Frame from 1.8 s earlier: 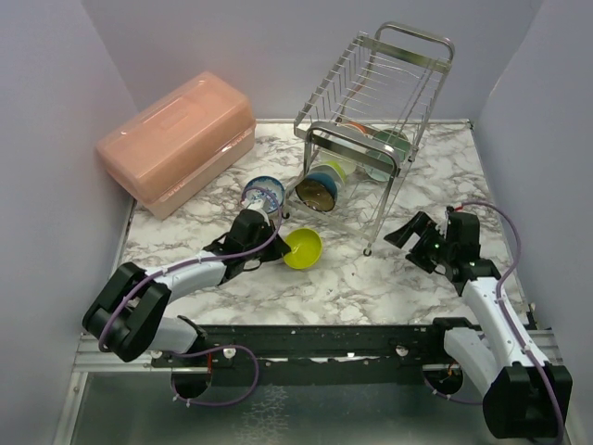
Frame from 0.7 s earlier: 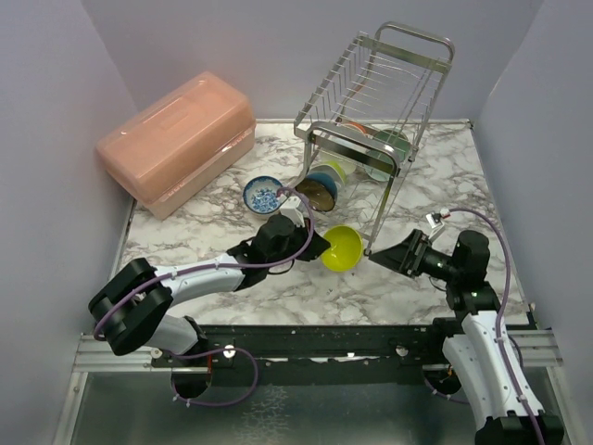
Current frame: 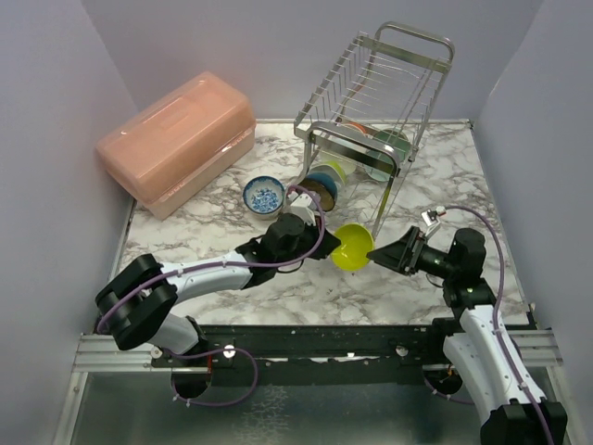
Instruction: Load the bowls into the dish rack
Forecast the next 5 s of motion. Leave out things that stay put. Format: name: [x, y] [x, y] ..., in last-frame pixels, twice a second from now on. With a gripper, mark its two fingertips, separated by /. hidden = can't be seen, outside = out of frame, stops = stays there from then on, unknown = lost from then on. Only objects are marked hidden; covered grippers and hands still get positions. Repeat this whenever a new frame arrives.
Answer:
lime green bowl: [352, 247] [357, 250] [356, 248] [356, 249] [367, 247] [383, 244] [399, 240] [395, 239] [384, 247] [377, 251] [373, 251]
robot's left gripper: [340, 242]/[340, 242] [347, 244]/[347, 244] [344, 243]/[346, 243] [334, 244]/[354, 249] [314, 237]/[338, 242] [290, 236]/[311, 231] [278, 237]/[298, 228] [290, 234]/[310, 230] [340, 255]/[354, 261] [365, 256]/[373, 259] [369, 257]/[374, 258]
robot's right gripper: [368, 254]/[375, 259] [361, 257]/[365, 262] [361, 257]/[364, 261] [360, 258]/[366, 262] [363, 260]/[370, 264] [373, 260]/[383, 265] [407, 245]/[408, 246] [407, 242]/[410, 243] [386, 254]/[389, 255] [378, 251]/[380, 251] [377, 250]/[379, 251]

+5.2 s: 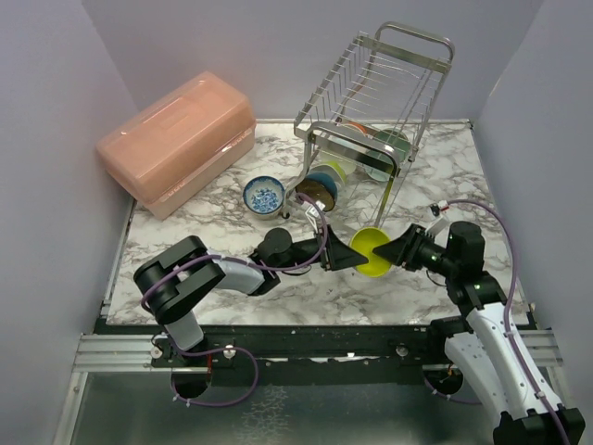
lime green bowl: [371, 251] [357, 240] [359, 239] [364, 242] [369, 242] [374, 240] [374, 242] [350, 243] [344, 241] [353, 244] [362, 253]
robot's left gripper: [363, 257]/[368, 258] [349, 247]/[353, 248] [350, 244]/[354, 248] [355, 246]/[361, 250] [348, 246]/[359, 248] [353, 242]/[366, 244] [360, 246]/[371, 248] [335, 250]/[348, 253] [331, 243]/[342, 249] [344, 244]/[350, 254] [354, 253]/[357, 263]
robot's right gripper: [375, 249]/[381, 251] [367, 246]/[380, 251] [363, 249]/[368, 252] [367, 247]/[367, 247] [373, 248]/[374, 248] [376, 246]/[377, 246] [378, 247]/[379, 247] [371, 241]/[385, 244] [365, 249]/[376, 250] [364, 250]/[369, 243] [364, 249]/[364, 241]

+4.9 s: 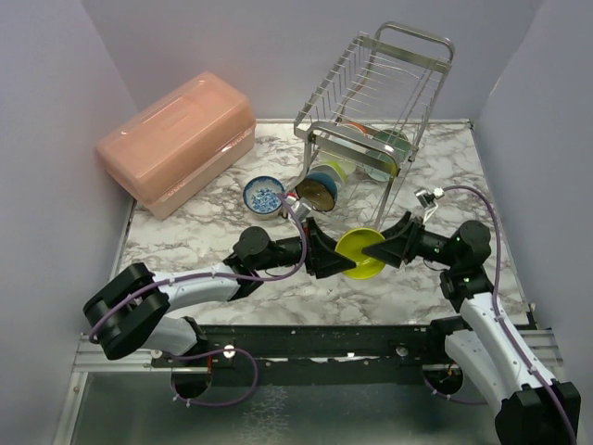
lime green bowl: [361, 253] [364, 252] [365, 248] [361, 253] [364, 258] [364, 257] [355, 260] [343, 263] [342, 260] [337, 248] [337, 248]
robot's left gripper: [353, 252]/[356, 262] [356, 252]/[358, 261] [355, 247]/[358, 255] [352, 251]/[354, 261] [356, 254]/[356, 265] [355, 253]/[356, 263] [353, 252]/[353, 262] [346, 255]/[346, 256] [344, 253]/[345, 255] [333, 242]/[335, 244] [333, 242]/[335, 243]
robot's right gripper: [364, 249]/[365, 241] [365, 247]/[365, 242] [365, 245]/[366, 237] [368, 264]/[363, 251] [369, 265]/[364, 254] [370, 265]/[364, 252] [369, 263]/[365, 252] [370, 264]/[367, 255] [366, 258]/[366, 247] [348, 250]/[354, 244] [342, 247]/[349, 243]

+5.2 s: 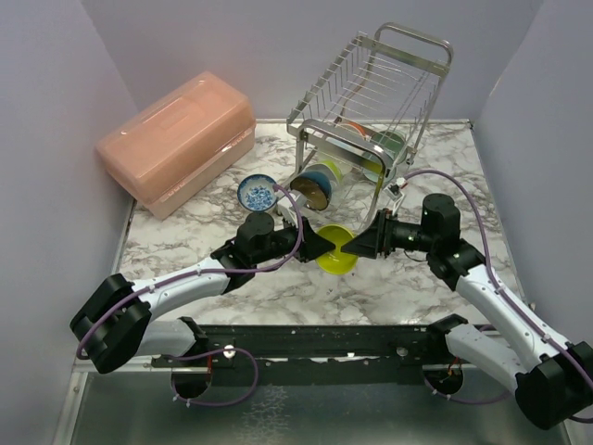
lime green bowl: [336, 248] [341, 248] [355, 256] [377, 249] [398, 243] [396, 205] [391, 190] [377, 185] [372, 183] stops
robot's left gripper: [333, 244]/[334, 245] [330, 239]/[342, 247] [320, 232]/[338, 244] [303, 222]/[324, 232] [299, 220]/[321, 230] [298, 222]/[319, 233] [294, 227]/[315, 236] stops
robot's right gripper: [343, 247]/[348, 244] [347, 245]/[355, 244] [359, 257]/[370, 257] [380, 258]/[395, 262] [397, 239]/[415, 243] [392, 204]/[411, 206] [388, 187]/[406, 186] [375, 190]/[391, 186] [372, 185]/[387, 178] [370, 186]/[384, 176] [379, 184]/[379, 184]

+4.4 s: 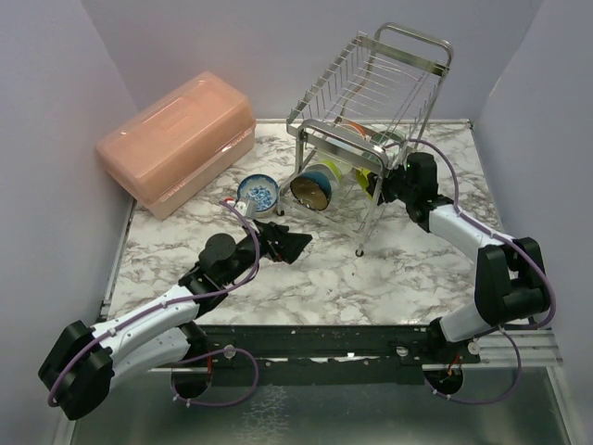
lime green bowl: [369, 183] [370, 184] [372, 186] [373, 187] [374, 182] [377, 175] [373, 171] [369, 174] [365, 176] [362, 182] [362, 184]
robot's right gripper: [370, 187]/[384, 177] [379, 183]/[380, 183] [383, 183]/[383, 183] [396, 183]/[396, 183] [399, 182]/[399, 182] [401, 182]/[401, 182] [395, 178]/[395, 178] [388, 178]/[388, 178] [383, 180]/[385, 180] [380, 187]/[384, 187] [368, 193]/[398, 192]

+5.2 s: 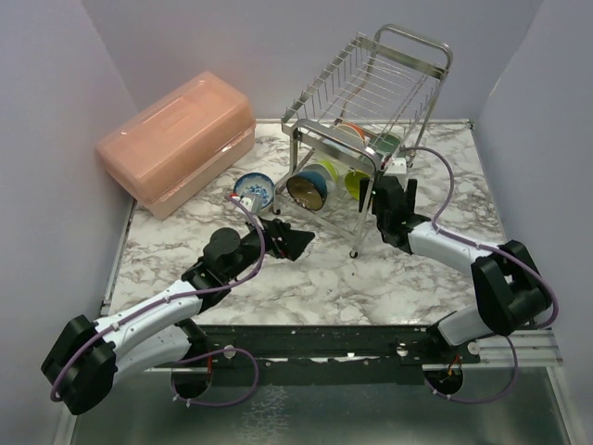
blue and white floral bowl: [254, 191] [254, 191] [254, 191] [254, 191] [254, 191] [253, 191] [253, 191] [256, 191] [280, 214] [305, 237] [327, 254]
robot's left gripper: [291, 224]/[314, 233] [274, 229]/[300, 232] [253, 221]/[279, 215] [232, 204]/[250, 194] [232, 196]/[240, 194] [230, 197]/[238, 195] [235, 188]/[235, 188] [228, 185]/[228, 185] [230, 203]/[230, 203] [283, 230]/[283, 230] [316, 243]/[316, 243]
robot's right gripper: [368, 196]/[400, 197] [375, 200]/[406, 205] [391, 198]/[421, 208] [395, 205]/[424, 215] [395, 217]/[424, 228] [392, 218]/[421, 228] [391, 218]/[419, 228] [390, 213]/[419, 223] [384, 221]/[411, 229] [365, 246]/[383, 247] [360, 255]/[367, 253]

